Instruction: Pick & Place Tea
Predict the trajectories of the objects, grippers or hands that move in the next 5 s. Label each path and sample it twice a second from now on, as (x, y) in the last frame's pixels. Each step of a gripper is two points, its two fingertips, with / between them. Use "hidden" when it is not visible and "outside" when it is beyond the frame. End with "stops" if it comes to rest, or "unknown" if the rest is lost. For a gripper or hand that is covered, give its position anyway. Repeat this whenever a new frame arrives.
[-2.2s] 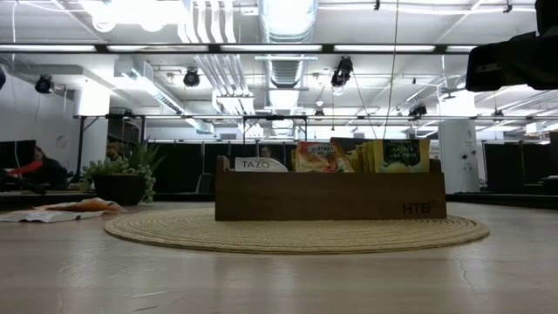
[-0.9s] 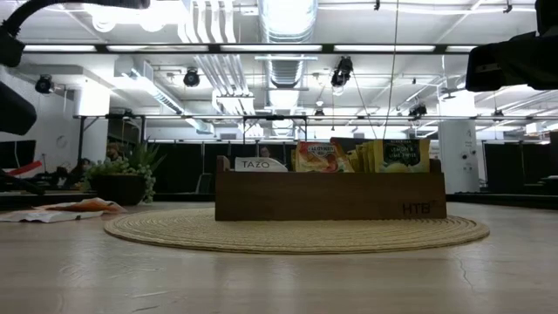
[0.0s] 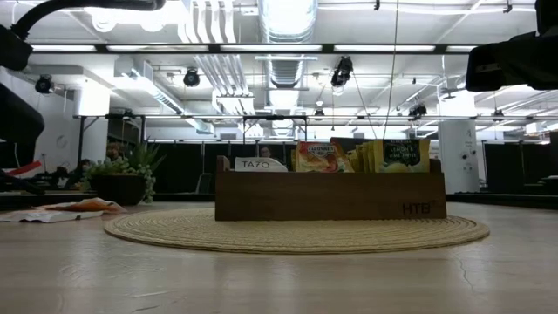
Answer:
white and orange Tazo tea packet: hidden hidden hidden hidden hidden hidden (125, 267) (125, 267) (125, 267) (136, 264) (154, 259)
robot's left gripper: outside outside outside outside outside outside outside (153, 13)/(153, 13) (144, 18)/(127, 7) (183, 121)/(157, 112) (180, 174)/(152, 171)

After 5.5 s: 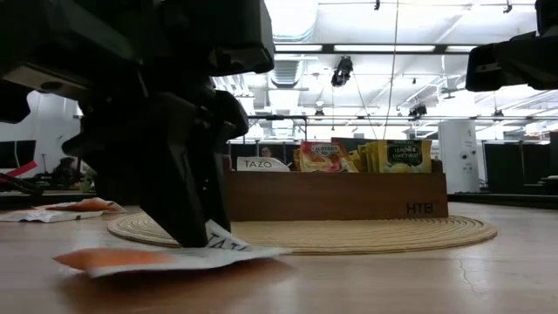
white and orange Tazo tea packet: (173, 255) (186, 251) (187, 240) (186, 234) (181, 235) (279, 179) (275, 86) (260, 116) (255, 136) (255, 150) (254, 164)
round woven placemat: (302, 230) (299, 226) (296, 217) (295, 220) (294, 234) stops
robot's left gripper: (189, 176)/(167, 173) (181, 162)/(180, 162) (181, 126)/(180, 125) (184, 129)/(174, 125) (172, 126)/(171, 126) (226, 92)/(226, 92) (223, 34)/(223, 34) (221, 66)/(221, 66) (216, 93)/(216, 93) (214, 106)/(214, 106) (218, 128)/(218, 128)

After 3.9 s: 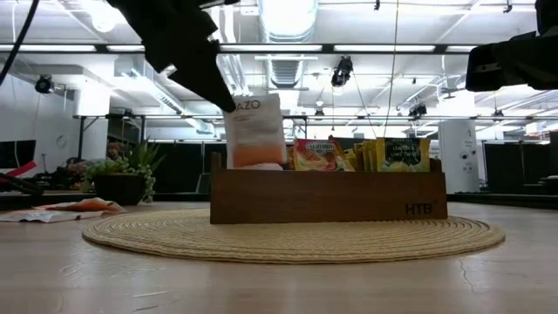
white and orange Tazo tea packet: (255, 133) (255, 147) (254, 161) (253, 177) (253, 190) stops
robot's left gripper: (215, 91)/(215, 91) (213, 102)/(213, 102) (218, 124)/(218, 124) (218, 128)/(218, 129) (219, 110)/(222, 114) (159, 64)/(157, 62) (35, 53)/(10, 38) outside outside outside outside

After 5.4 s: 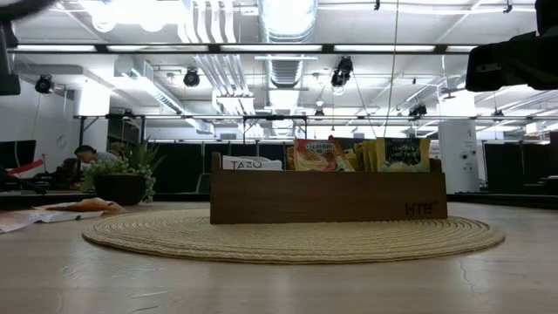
white and orange Tazo tea packet: (3, 222) (65, 113) (174, 84) (236, 74) (251, 94) (264, 123) (267, 153) (262, 174) (264, 174) (256, 180) (254, 182)
robot's left gripper: outside (61, 21)/(61, 21) outside outside (219, 47)/(219, 47) (236, 83)/(236, 83) (236, 112)/(236, 112) (229, 132)/(229, 132) (230, 128)/(230, 128) (215, 109)/(215, 105) (198, 93)/(195, 82)

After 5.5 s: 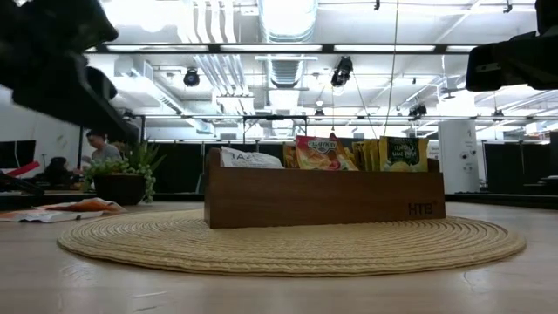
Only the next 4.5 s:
orange tea packet in clear wrapper: (83, 207) (83, 207) (81, 208) (85, 205) (142, 139) (188, 76) (230, 62) (264, 92) (275, 114) (266, 138)
robot's left gripper: (121, 115)/(112, 109) (88, 165)/(77, 173) (91, 177)/(85, 186) (93, 174)/(93, 174) (139, 77)/(139, 77) outside (199, 1)/(199, 1) (221, 25)/(221, 25) (236, 48)/(236, 48) (226, 88)/(226, 88)

